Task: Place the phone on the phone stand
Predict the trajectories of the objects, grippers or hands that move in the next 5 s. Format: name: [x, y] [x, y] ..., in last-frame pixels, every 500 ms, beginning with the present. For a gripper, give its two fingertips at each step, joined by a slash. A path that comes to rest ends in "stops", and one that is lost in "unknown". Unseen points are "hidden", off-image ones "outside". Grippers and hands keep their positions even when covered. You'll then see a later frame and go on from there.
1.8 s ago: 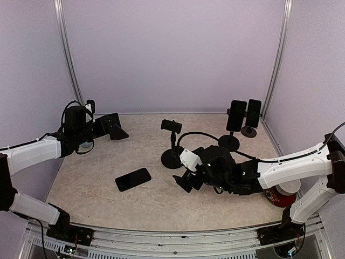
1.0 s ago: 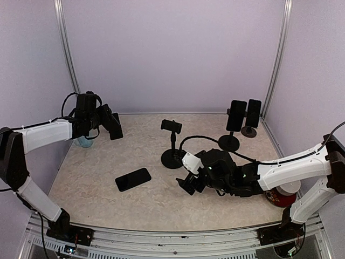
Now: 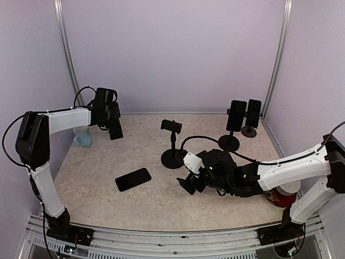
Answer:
blue phone: [115, 124] [115, 123] [115, 123] [115, 122] [115, 121] [115, 120] [115, 120] [115, 120] [116, 124] [117, 138] [118, 143]
left gripper: [116, 114]/[114, 116] [117, 114]/[115, 116] [118, 114]/[116, 117] [119, 114]/[116, 117] [118, 114]/[115, 116] [118, 114]/[115, 116] [120, 115]/[114, 116] [122, 116]/[113, 117] [121, 115]/[112, 116] [120, 111]/[110, 113] [125, 125]/[112, 126]

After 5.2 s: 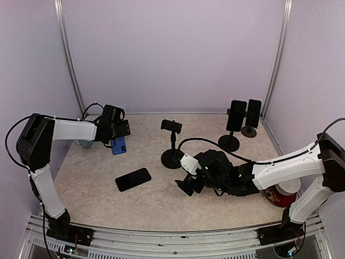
blue phone: [118, 143] [118, 143] hidden hidden hidden hidden hidden [130, 150] [138, 156] [145, 166] [152, 181]
left gripper: [128, 133]/[114, 134] [130, 147]/[113, 147] [131, 149]/[114, 148] [131, 150]/[114, 149] [130, 151]/[116, 151] [128, 154]/[119, 154] [129, 153]/[123, 155] [130, 153]/[130, 158] [136, 160]/[136, 164] [140, 171]/[140, 175] [146, 187]/[145, 191]
right gripper: [175, 180]/[175, 155] [175, 180]/[175, 155] [175, 181]/[175, 156] [175, 181]/[175, 156] [175, 182]/[175, 157] [174, 182]/[175, 157] [174, 183]/[176, 157] [173, 189]/[176, 166] [170, 195]/[168, 174] [166, 194]/[164, 174] [164, 192]/[162, 171]

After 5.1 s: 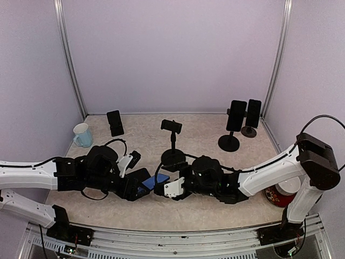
blue phone: [153, 183] [152, 184] [154, 183] [149, 149] [150, 145] [149, 147] [150, 148] [150, 150] [150, 151] [143, 149] [129, 137]
left gripper: [147, 188]/[146, 193] [147, 187]/[146, 193] [146, 175]/[143, 186] [148, 155]/[147, 159] [151, 148]/[150, 151] [155, 144]/[153, 148] [153, 142]/[152, 146] [152, 141]/[151, 144] [150, 141]/[149, 145] [144, 138]/[142, 142] [130, 125]/[128, 129]
right gripper: [163, 192]/[162, 171] [161, 186]/[161, 177] [161, 185]/[161, 180] [160, 156]/[161, 152] [159, 153]/[161, 150] [159, 155]/[161, 151] [160, 157]/[161, 153] [160, 158]/[161, 154] [159, 161]/[161, 153] [160, 170]/[165, 150] [171, 169]/[177, 148]

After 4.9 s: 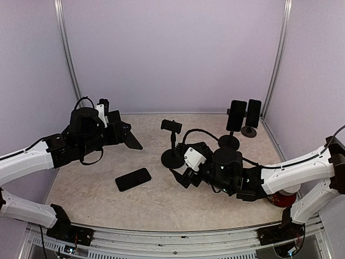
blue phone: [129, 138] [122, 126] [120, 112] [116, 113] [113, 111] [114, 113] stops
left gripper: [130, 126]/[128, 131] [124, 114]/[122, 118] [121, 102]/[118, 105] [120, 104]/[117, 106] [119, 102]/[115, 105] [119, 105]/[116, 107] stops
right gripper: [169, 169]/[176, 148] [182, 168]/[191, 149] [188, 169]/[195, 151] [188, 169]/[195, 150] [186, 172]/[192, 153] [186, 173]/[191, 155] [186, 175]/[190, 156] stops

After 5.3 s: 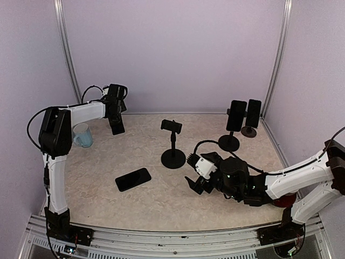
black phone: [133, 179] [133, 179] [133, 179] [133, 179] [133, 179] [133, 179] [133, 179] [133, 179] [133, 179] [135, 173] [143, 169]
left gripper: [121, 106]/[116, 108] [124, 107]/[113, 108] [125, 105]/[112, 106] [124, 96]/[112, 99] [127, 120]/[119, 119] [135, 148]/[132, 152] [140, 166]/[136, 169] [148, 181]/[142, 184] [150, 190]/[140, 185] [142, 184]/[136, 173] [143, 174]/[143, 162]
right gripper: [184, 176]/[188, 158] [184, 176]/[187, 159] [184, 177]/[187, 159] [183, 177]/[186, 159] [182, 179]/[186, 159] [179, 181]/[182, 160] [179, 183]/[180, 163] stops

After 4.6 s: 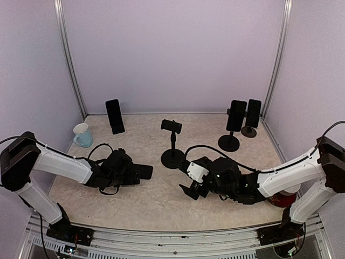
black phone: [136, 171] [145, 168] [147, 168] [147, 171] [141, 176] [137, 178] [134, 178] [132, 178] [132, 178] [131, 179] [129, 180]
left gripper: [139, 181]/[135, 169] [145, 171]/[146, 160] [150, 167]/[153, 156] [151, 173]/[156, 162] [148, 182]/[152, 169] [145, 183]/[149, 171] [142, 180]/[146, 169] [140, 177]/[144, 168] [139, 178]/[143, 169] [138, 179]/[142, 170] [136, 180]/[140, 170]

